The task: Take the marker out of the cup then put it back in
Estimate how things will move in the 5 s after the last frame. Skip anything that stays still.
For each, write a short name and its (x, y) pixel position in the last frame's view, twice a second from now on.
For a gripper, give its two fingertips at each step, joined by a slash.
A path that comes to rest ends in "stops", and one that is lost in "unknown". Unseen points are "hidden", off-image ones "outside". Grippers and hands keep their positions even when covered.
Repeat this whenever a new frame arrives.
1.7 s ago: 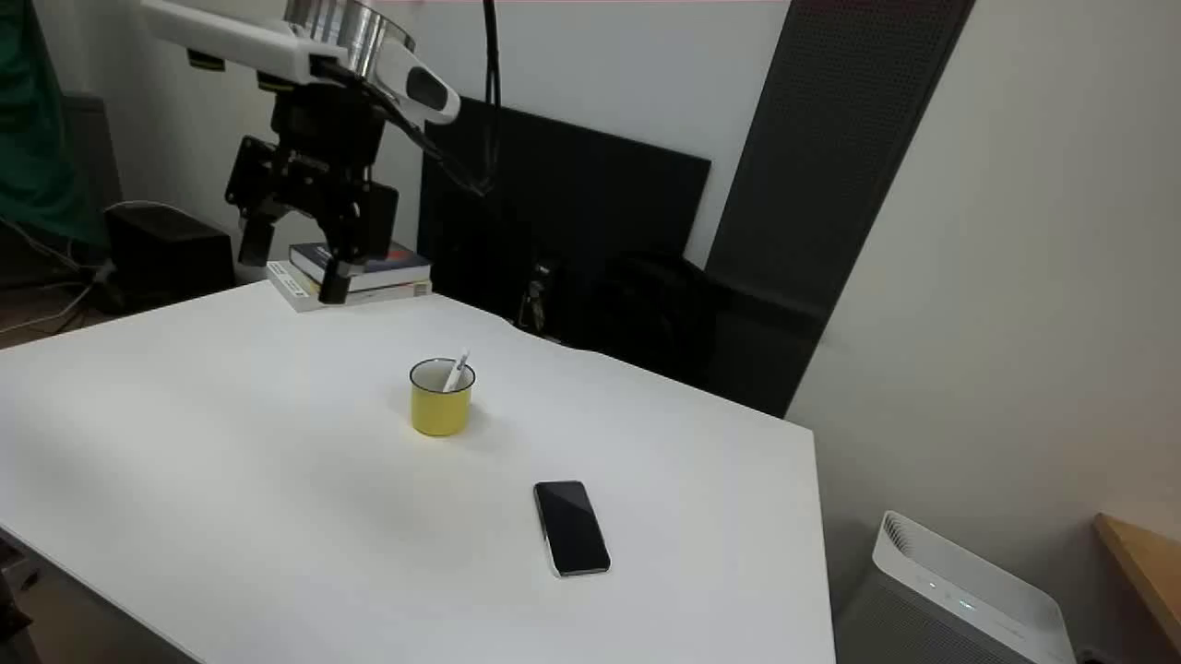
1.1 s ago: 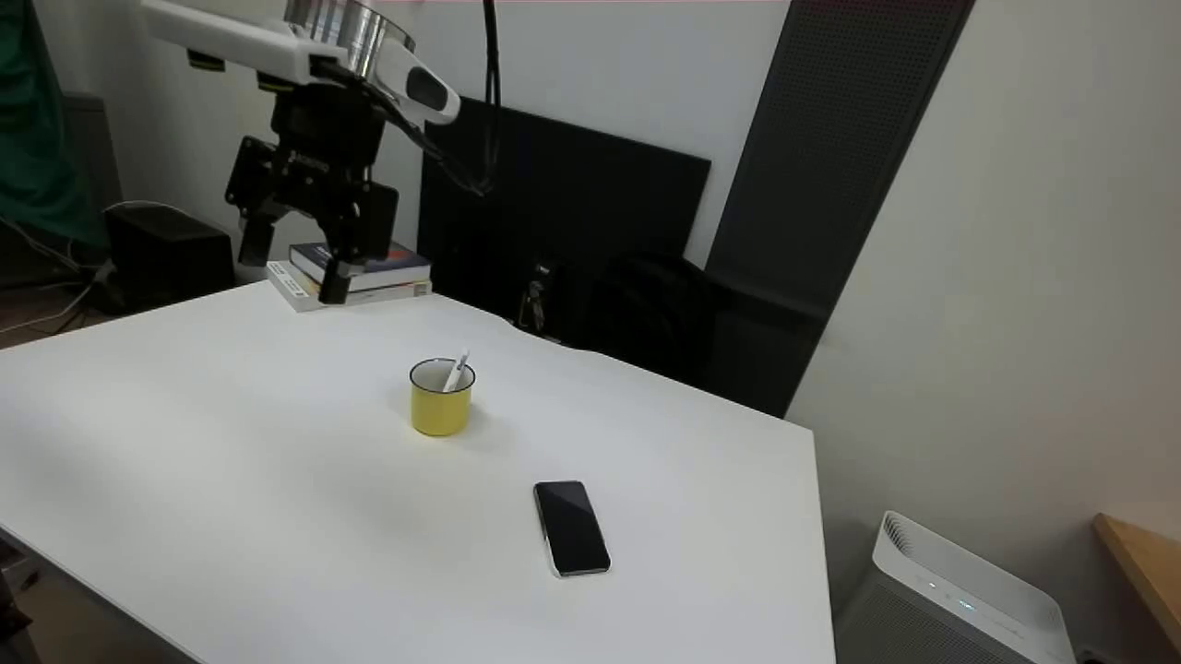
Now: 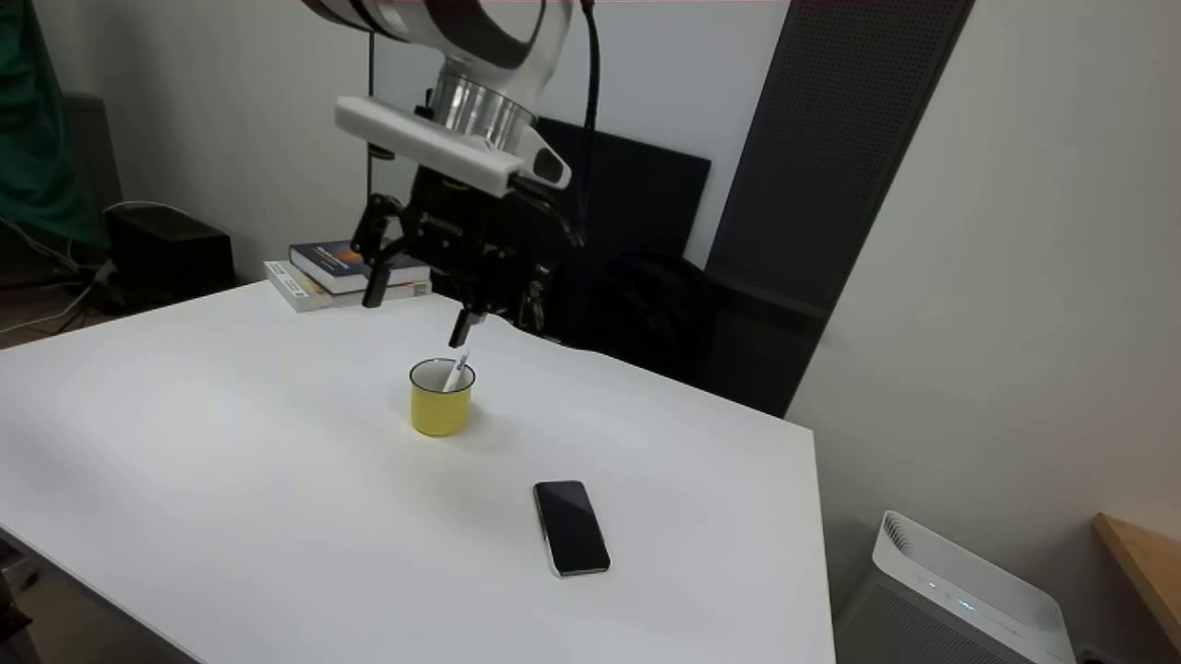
white marker with blue cap: (448, 389) (448, 389) (448, 389) (448, 389) (448, 389) (448, 389) (448, 389) (448, 388) (463, 375) (469, 362) (471, 328)
gripper: (453, 343)/(374, 307) (508, 353)/(441, 322) (519, 350)/(460, 323) (512, 356)/(459, 331) (498, 357)/(447, 333) (491, 363)/(441, 339) (493, 367)/(443, 344) (483, 370)/(451, 356) (476, 372)/(466, 368) (479, 358)/(469, 354) (491, 303)/(480, 300)

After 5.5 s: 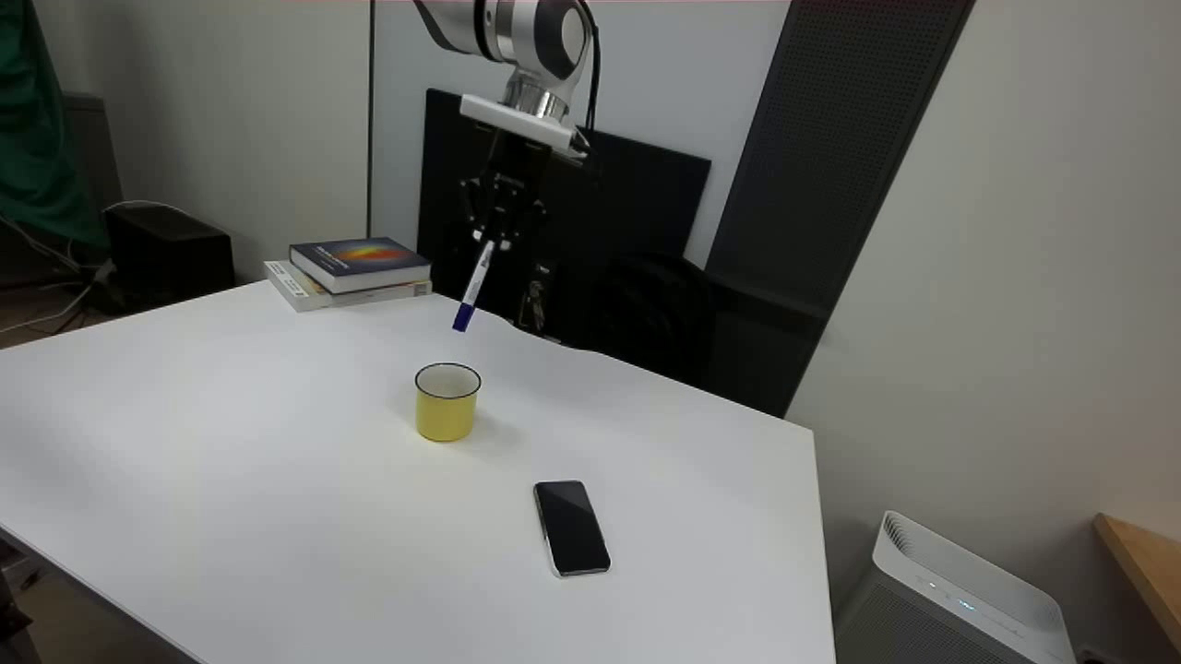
white marker with blue cap: (474, 286) (460, 364) (445, 455) (445, 503) (448, 544) (456, 558) stops
gripper: (492, 265)/(481, 261) (487, 308)/(476, 302) (474, 434)/(464, 425) (452, 505)/(442, 495) (466, 521)/(436, 490) (479, 522)/(429, 480) (478, 529)/(443, 484) (482, 568)/(446, 518) (480, 582)/(433, 536) (472, 588)/(425, 542) (478, 579)/(433, 533)

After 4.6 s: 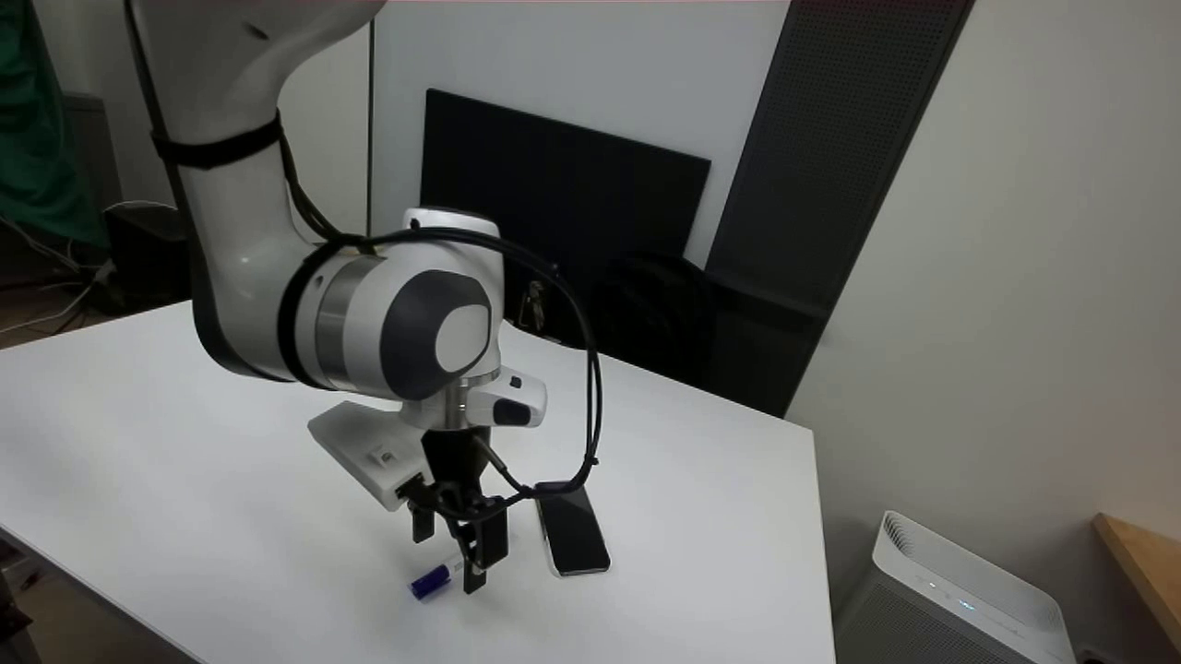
white marker with blue cap: (460, 563) (460, 563) (460, 563) (460, 563) (461, 564) (464, 551) (468, 537) (470, 523) (474, 518) stops
gripper: (473, 586)/(426, 540) (476, 580)/(431, 533) (467, 584)/(427, 535) (451, 611)/(415, 558) (445, 612)/(428, 584) (442, 610)/(442, 610) (446, 579)/(446, 579) (438, 551)/(438, 551) (449, 556)/(431, 541) (457, 562)/(434, 541) (452, 559)/(440, 548)

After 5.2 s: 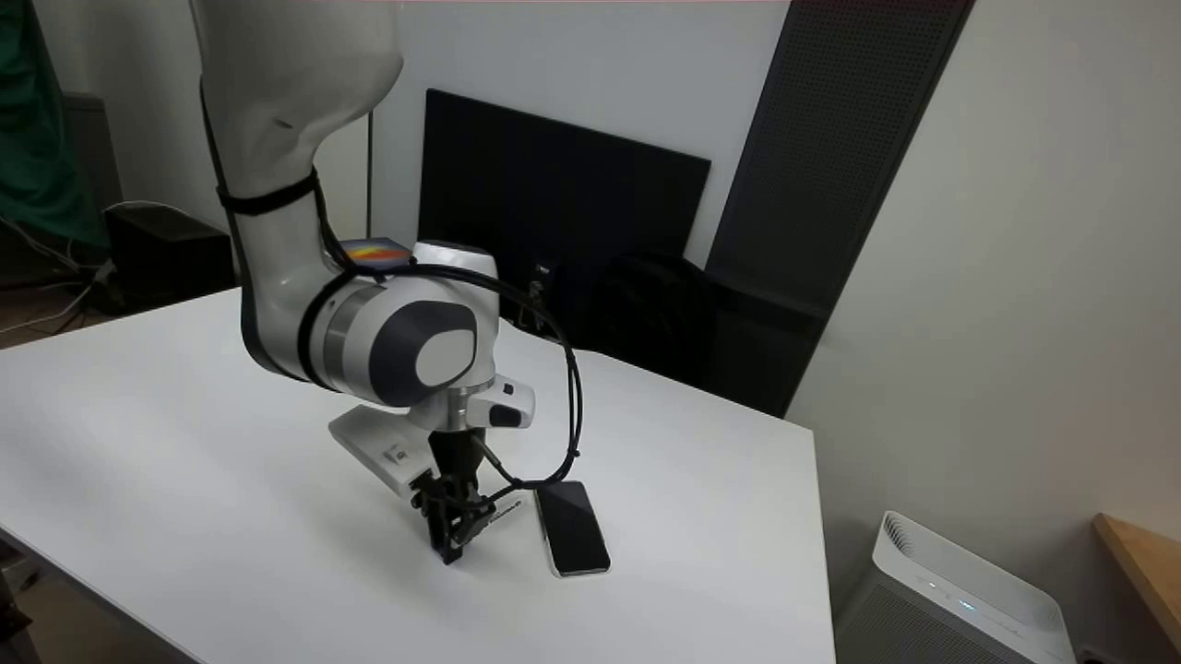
white marker with blue cap: (482, 522) (478, 489) (474, 439) (469, 394) (459, 370) (435, 367) (426, 369) (432, 378) (450, 391) stops
gripper: (452, 559)/(440, 548) (452, 517)/(440, 507) (450, 459)/(438, 450) (448, 411)/(435, 403) (442, 383)/(429, 376) (413, 378)/(400, 370) (394, 374)/(383, 365) (411, 380)/(401, 370) (432, 394)/(414, 373) (446, 392)/(411, 357) (475, 348)/(430, 320)

